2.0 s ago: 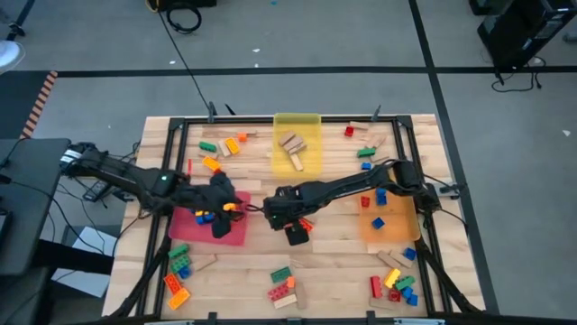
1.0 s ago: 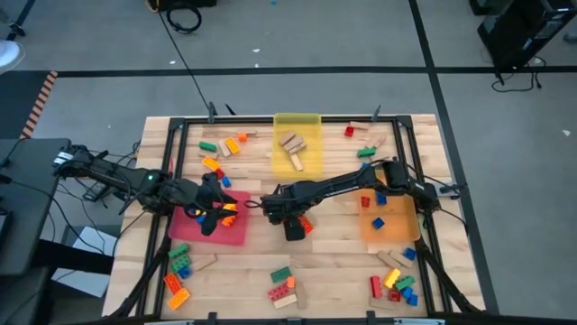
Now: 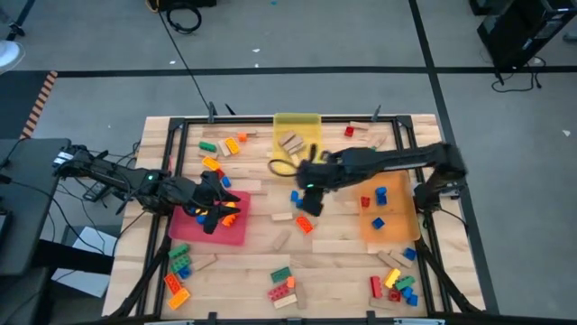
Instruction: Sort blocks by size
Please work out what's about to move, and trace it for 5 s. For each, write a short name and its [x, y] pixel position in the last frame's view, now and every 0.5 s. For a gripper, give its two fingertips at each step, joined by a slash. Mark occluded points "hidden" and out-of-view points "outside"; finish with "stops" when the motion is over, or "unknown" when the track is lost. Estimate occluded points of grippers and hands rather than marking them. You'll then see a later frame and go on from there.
robot's left gripper: [241, 201]/[241, 211] [242, 196]/[243, 206] [242, 183]/[244, 192] [245, 186]/[249, 195] [248, 179]/[253, 187] [249, 167]/[254, 173] [223, 142]/[232, 143] [216, 136]/[225, 137] [211, 136]/[215, 143] [207, 138]/[208, 147] [206, 136]/[208, 145]
robot's right gripper: [308, 191]/[312, 182] [363, 195]/[371, 191] [374, 207]/[382, 204] [373, 210]/[383, 206] [373, 212]/[384, 207] [366, 211]/[376, 205] [356, 208]/[367, 202] [355, 205]/[366, 199] stops

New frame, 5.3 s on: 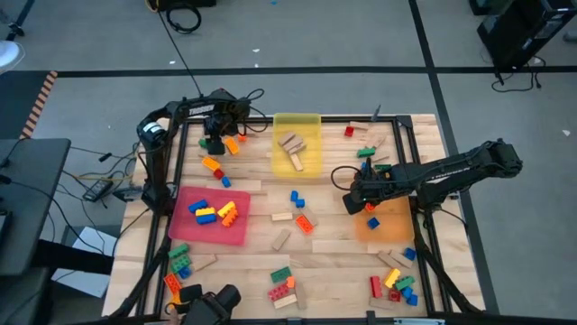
long green brick: [207, 145] [207, 146] [206, 147] hidden hidden hidden hidden hidden hidden [222, 221] [222, 221]
long orange brick: [230, 218] [230, 218] [230, 218] [230, 218] [230, 218] [232, 219] [240, 226] hidden hidden hidden [241, 228]
long yellow brick: [226, 209] [226, 209] [226, 209] [226, 209] [226, 209] [226, 209] hidden hidden hidden hidden [214, 199]
long blue brick: [206, 218] [206, 218] [206, 218] [206, 218] [206, 218] [206, 218] [205, 219] [201, 220] [196, 221] stops
robot's left gripper: [206, 136]/[207, 144] [207, 139]/[208, 147] [207, 141]/[208, 145] [208, 143]/[209, 146] [208, 147]/[211, 149] [222, 186]/[224, 189] [221, 214]/[224, 218] [222, 212]/[229, 220] [239, 206]/[244, 216] [266, 199]/[267, 212] [244, 178]/[246, 190]
robot's right gripper: [354, 203]/[365, 199] [352, 202]/[364, 198] [350, 202]/[361, 198] [350, 202]/[361, 198] [350, 202]/[361, 197] [347, 203]/[357, 197] [343, 206]/[353, 199] [343, 206]/[353, 199] [343, 206]/[352, 199] [337, 203]/[346, 196] [352, 190]/[361, 184]

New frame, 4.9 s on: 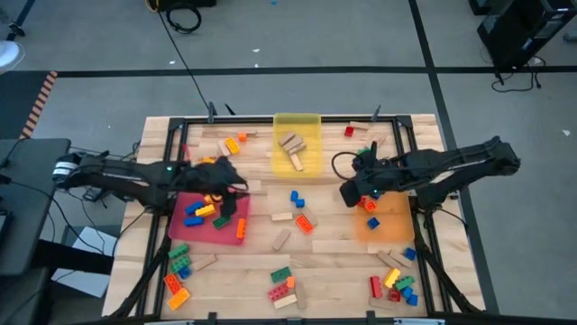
long red brick: [376, 286] [376, 286] hidden hidden hidden hidden hidden hidden hidden hidden [282, 176]
robot's left gripper: [248, 183]/[250, 194] [238, 169]/[241, 181] [238, 169]/[241, 181] [239, 168]/[241, 181] [240, 167]/[243, 179] [241, 165]/[244, 178] [242, 163]/[245, 176] [245, 164]/[247, 176] [251, 168]/[254, 179] [258, 166]/[260, 177] [268, 171]/[267, 183]
robot's right gripper: [345, 186]/[354, 180] [366, 226]/[378, 222] [364, 269]/[377, 268] [368, 280]/[383, 278] [367, 282]/[381, 280] [369, 285]/[376, 284] [355, 279]/[360, 278] [331, 251]/[336, 247] [328, 208]/[332, 204] [286, 178]/[289, 172] [275, 176]/[276, 170]

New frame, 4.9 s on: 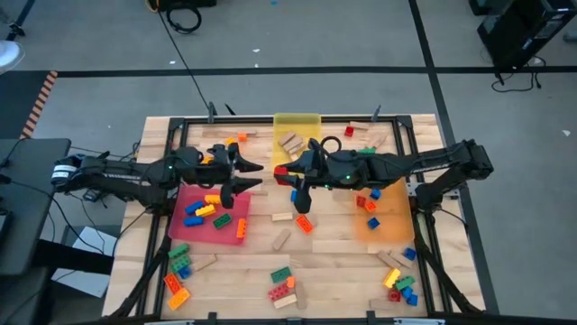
long red brick: [282, 176] [281, 177] [281, 178] [275, 179] [269, 179] [238, 186] [232, 196] [235, 203] stops
robot's left gripper: [264, 168]/[263, 180] [279, 172]/[277, 185] [295, 175]/[292, 187] [294, 178]/[293, 184] [289, 180]/[289, 186] [241, 187]/[242, 192] [229, 197]/[231, 202] [231, 201]/[234, 208] [233, 198]/[237, 206] [233, 187]/[237, 196] [232, 182]/[235, 191]
robot's right gripper: [275, 175]/[277, 169] [274, 177]/[275, 170] [275, 178]/[276, 171] [275, 177]/[277, 170] [285, 179]/[290, 167] [299, 193]/[305, 182] [299, 194]/[305, 184] [299, 195]/[306, 185] [299, 196]/[306, 186] [313, 194]/[322, 187] [343, 216]/[354, 214]

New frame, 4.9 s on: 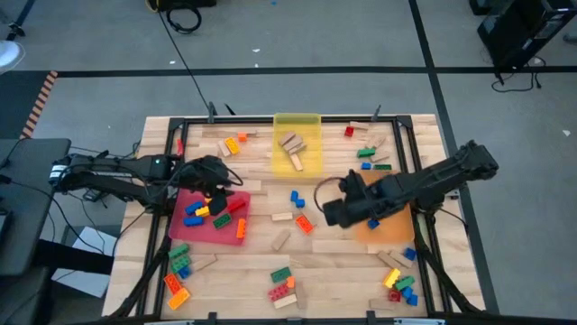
long yellow brick: [392, 277] [392, 277] hidden hidden hidden hidden hidden hidden [385, 300] stops
robot's left gripper: [232, 184]/[235, 193] [235, 181]/[237, 190] [235, 181]/[238, 190] [239, 179]/[242, 188] [245, 177]/[248, 185] [245, 176]/[249, 185] [246, 177]/[249, 185] [246, 179]/[249, 187] [244, 179]/[246, 188] [240, 175]/[241, 185] [240, 175]/[241, 185]
robot's right gripper: [336, 210]/[347, 207] [368, 256]/[379, 253] [373, 270]/[386, 265] [369, 266]/[384, 259] [371, 265]/[386, 260] [357, 275]/[370, 270] [367, 280]/[377, 269] [366, 282]/[375, 272] [366, 286]/[367, 285] [356, 287]/[359, 284] [361, 290]/[369, 280]

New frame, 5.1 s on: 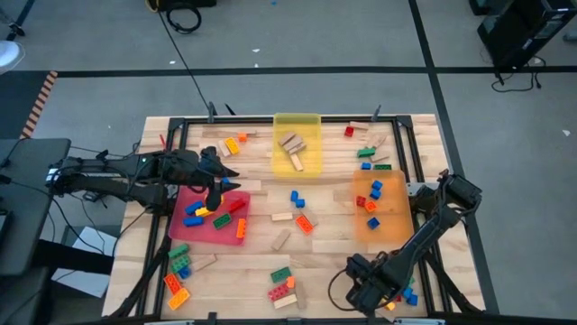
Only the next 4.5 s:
robot's left gripper: [240, 175]/[241, 185] [240, 175]/[241, 185] [241, 174]/[242, 184] [241, 174]/[242, 183] [240, 165]/[243, 175] [238, 156]/[242, 166] [224, 128]/[232, 135] [221, 123]/[230, 131] stops
robot's right gripper: [361, 290]/[370, 279] [367, 287]/[375, 275] [366, 286]/[370, 280] [334, 276]/[339, 271] [294, 220]/[300, 216] [282, 140]/[287, 137] [291, 125]/[296, 122] [300, 137]/[306, 133] [298, 135]/[306, 130] [303, 123]/[311, 117]

